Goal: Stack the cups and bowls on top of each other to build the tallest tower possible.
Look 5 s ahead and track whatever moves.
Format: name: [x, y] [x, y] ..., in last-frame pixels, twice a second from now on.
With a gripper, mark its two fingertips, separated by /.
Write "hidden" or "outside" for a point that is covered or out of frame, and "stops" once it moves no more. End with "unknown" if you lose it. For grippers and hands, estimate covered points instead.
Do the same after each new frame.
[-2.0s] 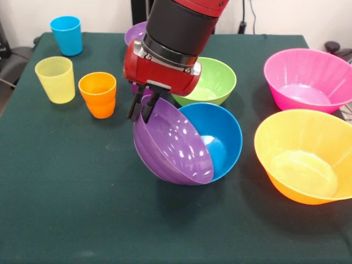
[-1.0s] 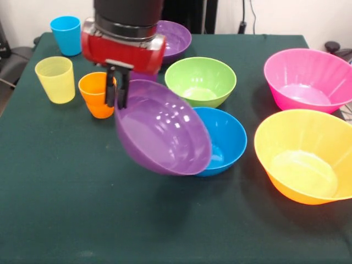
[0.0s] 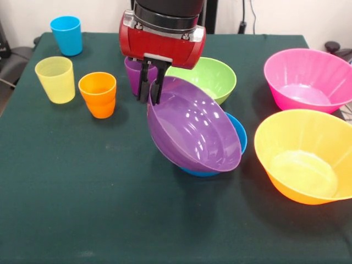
shallow purple bowl: [193, 125] [193, 125] [195, 123] [203, 116] [218, 115] [215, 114] [204, 114] [192, 115] [196, 115] [211, 114] [215, 114]
gripper: [150, 103]/[150, 103] [150, 103]/[150, 103] [151, 102]/[151, 102] [163, 97]/[163, 97] [180, 95]/[180, 95] [180, 95]/[180, 95] [168, 95]/[168, 95] [153, 95]/[153, 95] [157, 95]/[157, 95] [175, 95]/[175, 95] [179, 95]/[179, 95]

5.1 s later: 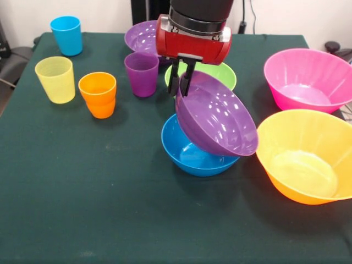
shallow purple bowl: [216, 114] [207, 108] [201, 102] [203, 98] [205, 102] [203, 108] [198, 109] [196, 107] [197, 107] [199, 108] [199, 110]
gripper: [179, 95]/[179, 95] [171, 88]/[171, 88] [163, 83]/[163, 83] [167, 80]/[167, 80] [169, 83]/[169, 83] [167, 89]/[167, 89] [162, 91]/[162, 91] [161, 88]/[161, 88] [162, 84]/[162, 84] [168, 84]/[168, 84] [170, 83]/[170, 83]

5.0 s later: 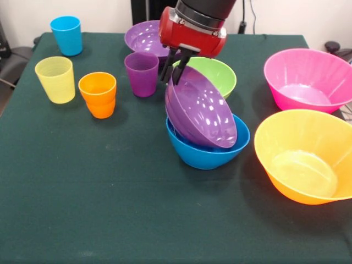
shallow purple bowl: [200, 108] [191, 124] [198, 127] stops
blue bowl: [207, 137] [200, 140] stops
gripper: [170, 83]/[170, 83] [175, 85]/[158, 80] [172, 85]/[150, 78] [172, 85]/[149, 78] [166, 89]/[143, 82] [144, 96]/[121, 90] [145, 113]/[121, 106] [152, 130]/[128, 124] [152, 137]/[128, 131] [144, 139]/[120, 134] [136, 135]/[113, 131]

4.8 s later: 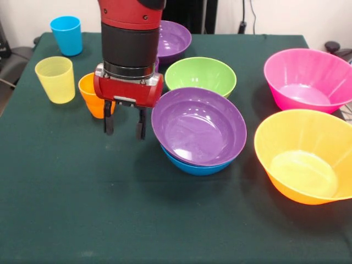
shallow purple bowl: [199, 127] [199, 127] [199, 127] [199, 127] [199, 127] [209, 126] [209, 126] [206, 127] stops
blue bowl: [200, 141] [200, 141] [200, 141] [200, 141] [200, 141] [207, 140] stops
gripper: [137, 139]/[114, 134] [139, 132]/[117, 128] [137, 127]/[116, 125] [133, 126]/[113, 125] [137, 117]/[115, 117] [163, 109]/[141, 109] [162, 104]/[139, 105] [155, 104]/[133, 104] [153, 103]/[131, 104] [147, 101]/[125, 102] [152, 99]/[131, 100]

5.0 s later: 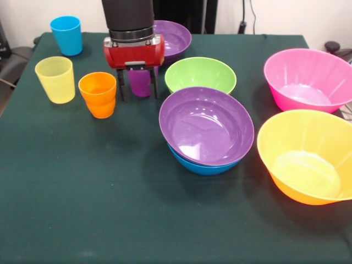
gripper: [151, 99]/[130, 100] [156, 99]/[135, 100] [157, 98]/[136, 99] [155, 96]/[134, 98] [154, 94]/[133, 96] [154, 94]/[133, 96] [150, 89]/[129, 91] [150, 70]/[130, 71] [149, 62]/[128, 64] [148, 65]/[128, 67] [144, 70]/[125, 72]

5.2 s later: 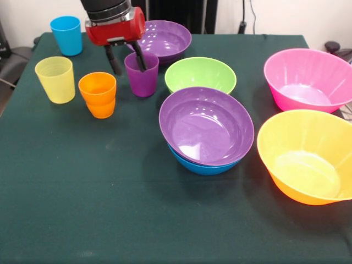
gripper: [142, 70]/[123, 73] [143, 72]/[125, 74] [144, 72]/[126, 75] [141, 69]/[122, 72] [134, 65]/[115, 68] [131, 68]/[111, 70] [128, 73]/[107, 74] [129, 74]/[109, 75] [125, 77]/[105, 77] stops

